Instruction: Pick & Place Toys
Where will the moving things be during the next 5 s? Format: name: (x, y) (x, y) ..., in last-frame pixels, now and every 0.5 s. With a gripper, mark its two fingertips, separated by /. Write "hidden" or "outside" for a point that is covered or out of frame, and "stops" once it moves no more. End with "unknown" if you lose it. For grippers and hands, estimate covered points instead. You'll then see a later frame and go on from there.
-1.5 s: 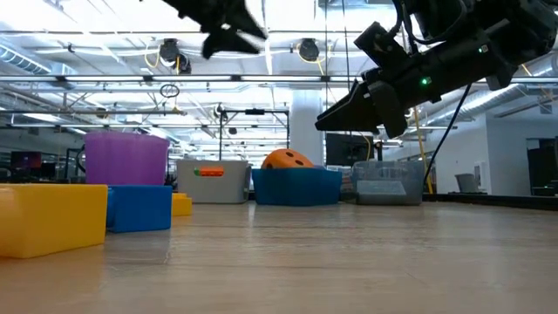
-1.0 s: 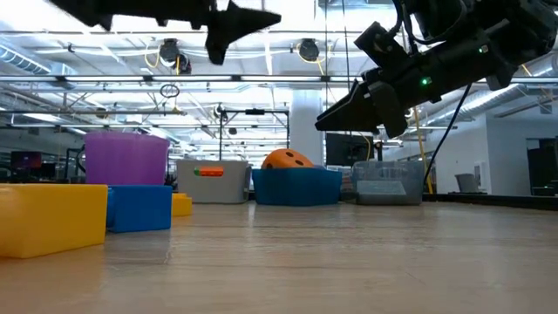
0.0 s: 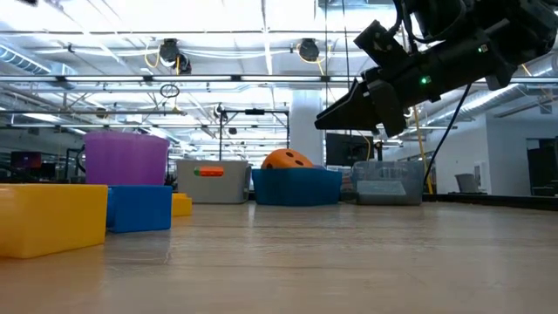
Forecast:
robot's left gripper: outside outside (170, 143)/(178, 143) (173, 165)/(181, 165) (177, 166)/(186, 165) (176, 181)/(186, 181) (173, 200)/(184, 202) (171, 189)/(180, 189) (161, 188)/(174, 189) (163, 190)/(181, 187) (158, 208)/(181, 210)

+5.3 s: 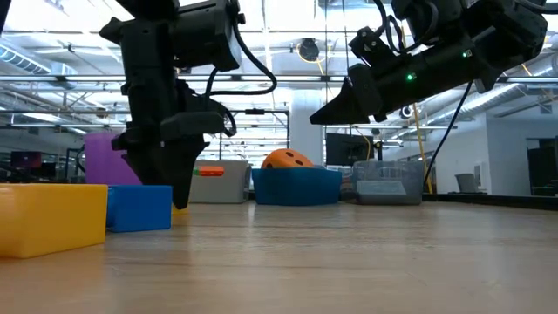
small yellow block: (168, 204) (162, 202) (182, 172) (221, 106) (207, 135) hidden hidden hidden hidden hidden hidden
robot's left gripper: (162, 206)/(179, 209) (167, 205)/(177, 207) (197, 176)/(206, 177) (232, 104)/(242, 104) (204, 139)/(215, 139) (209, 146)/(224, 145) (214, 127)/(230, 124) (182, 98)/(192, 89) (133, 84)/(133, 66) (3, 116)/outside outside
robot's right gripper: (311, 121)/(318, 122) (311, 121)/(318, 122) (311, 121)/(318, 122) (311, 121)/(318, 122) (311, 121)/(318, 122) (311, 121)/(318, 122) (311, 121)/(318, 122) (311, 121)/(318, 122) (307, 116)/(309, 120) (329, 127)/(322, 133) (329, 127)/(323, 132)

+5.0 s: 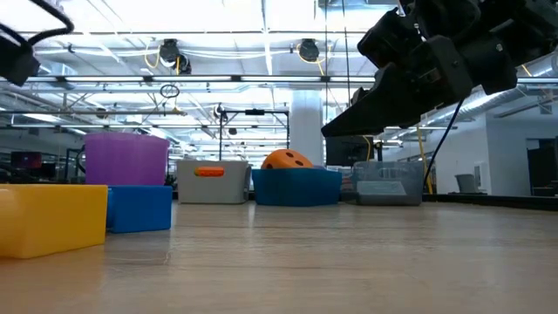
green block: hidden hidden hidden hidden hidden (198, 105) (224, 124) (216, 145) (218, 158) (220, 162) (220, 162)
robot's left gripper: outside outside outside outside outside (199, 113)/(201, 105) (227, 121)/(235, 120) (218, 146)/(226, 147) (215, 146)/(229, 147) (231, 148)/(240, 140) (225, 146)/(227, 137)
robot's right gripper: (329, 127)/(323, 132) (329, 127)/(323, 132) (329, 127)/(323, 132) (329, 127)/(323, 132) (327, 123)/(320, 128) (322, 111)/(315, 116) (321, 109)/(315, 114) (324, 116)/(317, 120) (324, 116)/(317, 121) (323, 114)/(317, 120) (337, 110)/(328, 121)

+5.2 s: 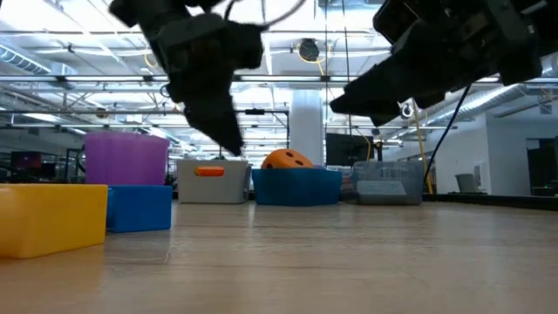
blue block: (137, 208) (137, 208) (137, 208) (137, 208) (134, 209) (131, 209) (116, 209) (108, 209) (108, 207) (138, 132) (216, 82)
robot's left gripper: (238, 155)/(239, 147) (257, 114)/(260, 106) (197, 48)/(194, 34) (194, 37)/(190, 21) (198, 38)/(196, 23) (199, 45)/(197, 30) (207, 46)/(206, 32) (207, 46)/(205, 31) (207, 48)/(205, 33) (206, 53)/(204, 38) (209, 60)/(208, 44)
robot's right gripper: (342, 95)/(331, 108) (300, 79)/(291, 93) (205, 152)/(200, 157) (182, 186)/(180, 191) (170, 182)/(169, 186) (169, 184)/(169, 188) (140, 219)/(144, 219) (123, 212)/(130, 213) (126, 209)/(126, 209) (149, 141)/(149, 141) (244, 82)/(244, 82)

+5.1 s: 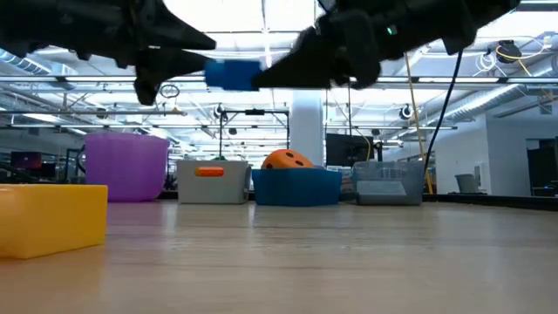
blue block: (234, 74) (241, 84) (240, 83) (239, 80) (240, 77) (241, 71) (242, 67) (239, 104) (236, 140) (234, 162) (235, 163)
robot's left gripper: (215, 61)/(215, 44) (231, 65)/(231, 46) (235, 91)/(239, 52) (266, 88)/(269, 46) (269, 82)/(272, 56) (270, 78)/(272, 55) (268, 76)/(273, 61) (246, 119)/(255, 116) (243, 152)/(252, 151) (240, 152)/(256, 149) (224, 99)/(236, 90)
robot's right gripper: (251, 81)/(251, 81) (258, 90)/(258, 90) (258, 89)/(258, 89) (258, 86)/(258, 86) (258, 86)/(258, 86) (266, 85)/(267, 83) (317, 116)/(316, 116) (340, 133)/(339, 135) (339, 130)/(337, 132) (340, 133)/(338, 135) (341, 134)/(339, 137)

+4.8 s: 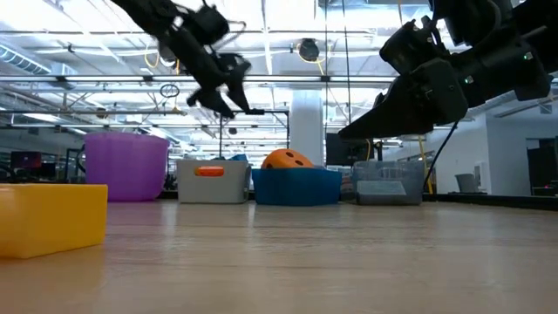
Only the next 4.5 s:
large yellow block: (49, 220) (49, 220) (49, 220) (48, 220) (46, 220) (43, 220) (37, 218) (25, 212) (33, 190) (49, 229)
robot's left gripper: (237, 119)/(251, 113) (196, 97)/(204, 84) (169, 144)/(169, 117) (130, 199)/(118, 160) (96, 202)/(71, 153) (102, 199)/(80, 146) (67, 230)/(35, 171) (30, 210)/(10, 181) (37, 72)/(37, 72) (141, 54)/(138, 44)

